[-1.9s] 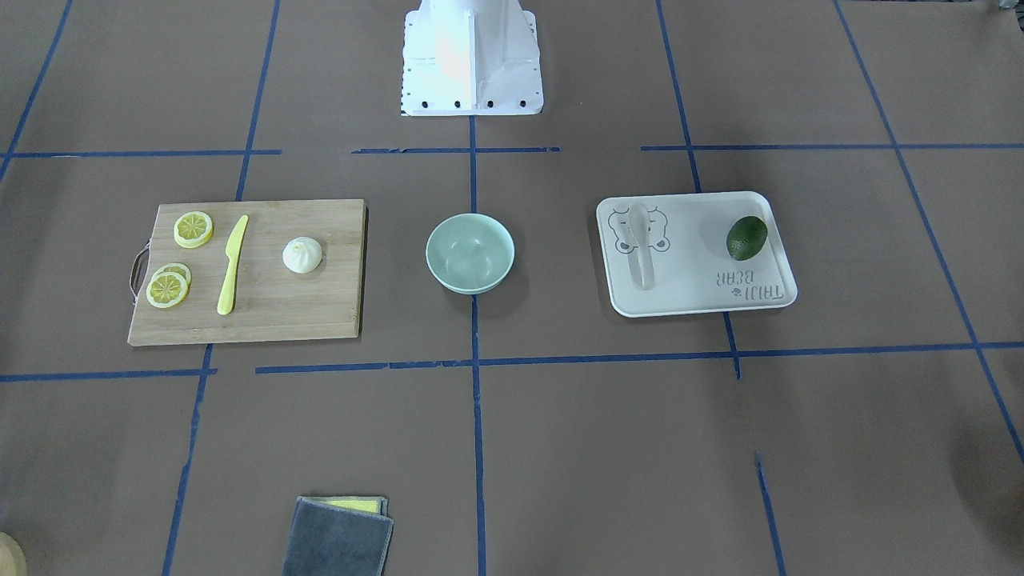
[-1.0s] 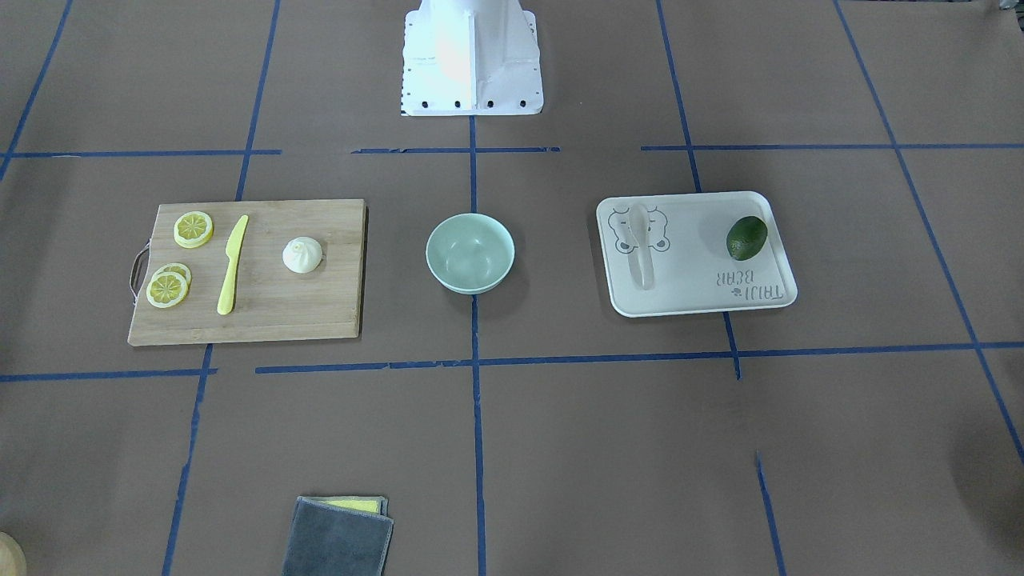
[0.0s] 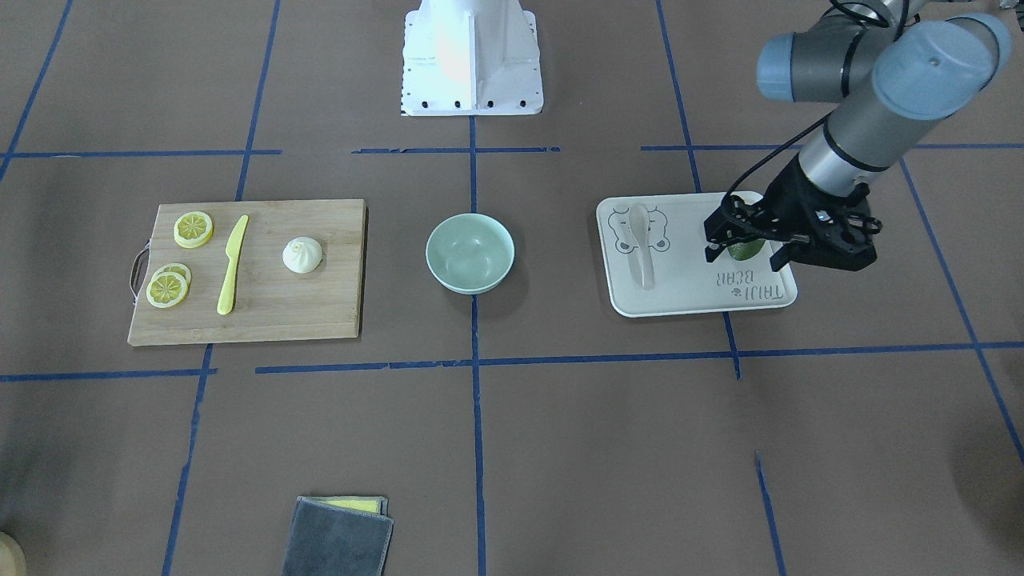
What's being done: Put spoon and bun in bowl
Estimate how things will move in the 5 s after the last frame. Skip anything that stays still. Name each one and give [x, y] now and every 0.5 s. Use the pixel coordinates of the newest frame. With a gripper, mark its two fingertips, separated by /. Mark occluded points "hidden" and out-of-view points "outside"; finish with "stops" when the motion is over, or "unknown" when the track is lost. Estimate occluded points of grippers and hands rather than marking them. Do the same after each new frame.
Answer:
white spoon: [642, 245] [642, 245] [642, 245] [642, 245] [642, 245] [642, 245] [641, 242] [639, 236] [631, 231] [617, 226] [601, 227]
robot's left gripper: [776, 267]/[717, 258] [690, 268]/[637, 265] [675, 269]/[625, 269] [669, 267]/[625, 267] [662, 264]/[623, 264] [657, 263]/[625, 264] [650, 263]/[634, 264] [650, 259]/[640, 259] [650, 242]/[641, 242] [639, 246]/[629, 247] [608, 247]/[598, 248]
robot's right gripper: outside outside [76, 281]/[11, 293] [133, 267]/[70, 280] [169, 267]/[106, 280] [195, 265]/[132, 278] [211, 264]/[148, 278] [222, 263]/[159, 277] [262, 262]/[200, 275] [325, 260]/[266, 269] [327, 263]/[270, 270]

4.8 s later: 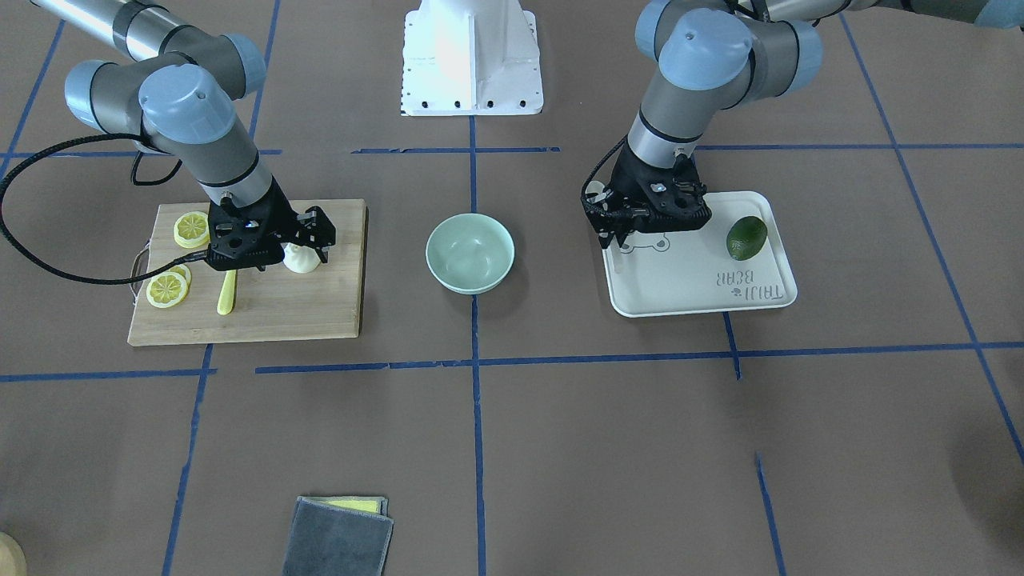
white spoon: [608, 222] [586, 237] [564, 252] [540, 265] [509, 269] [488, 269] stops
white bun: [302, 254] [301, 255] [300, 256] [300, 255] [301, 250] [300, 241] [319, 235] [387, 223] [445, 225] [463, 234] [467, 243]
robot's left gripper: [615, 246]/[605, 247] [591, 260]/[581, 261] [573, 280]/[563, 281] [546, 286]/[536, 287] [508, 288]/[498, 289] [493, 277]/[483, 278] [522, 270]/[473, 272] [611, 283]/[554, 284] [741, 303]/[676, 300] [856, 304]/[783, 298] [935, 305]/[856, 297]
robot's right gripper: [326, 263]/[269, 271] [329, 258]/[274, 265] [323, 258]/[278, 264] [305, 262]/[295, 264] [307, 243]/[297, 244] [303, 240]/[296, 241] [318, 240]/[312, 240] [394, 226]/[387, 227] [455, 227]/[448, 228] [482, 249]/[476, 250] [490, 258]/[483, 259]

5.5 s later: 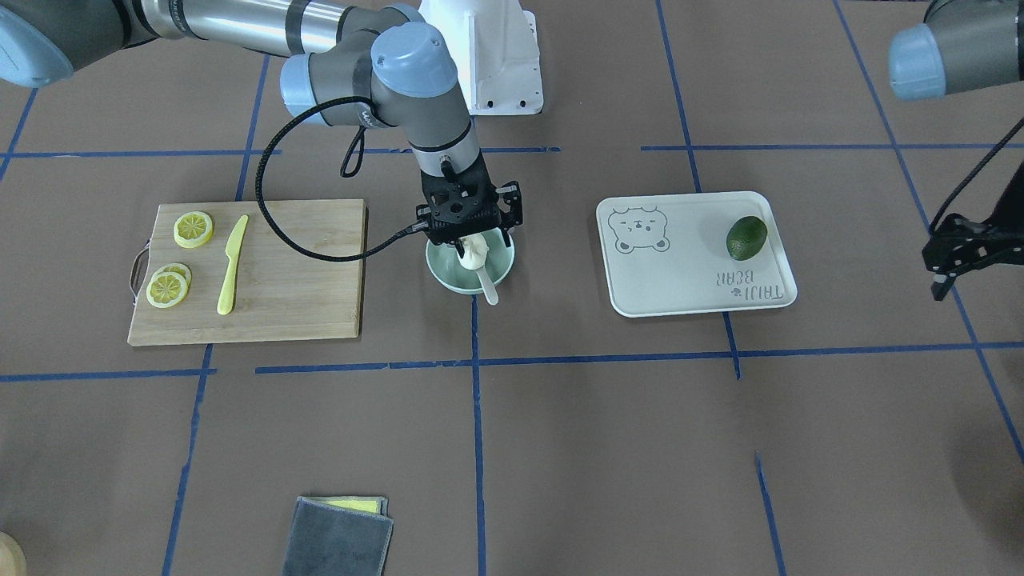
white bun: [470, 253] [466, 262] [462, 272] stops
robot's left gripper: outside/[980, 292] outside outside outside outside outside stops
robot's right gripper: [514, 244]/[462, 257] [519, 234]/[461, 249] [496, 204]/[434, 217] [380, 196]/[310, 203] [175, 224]/[92, 236] outside outside outside outside outside outside

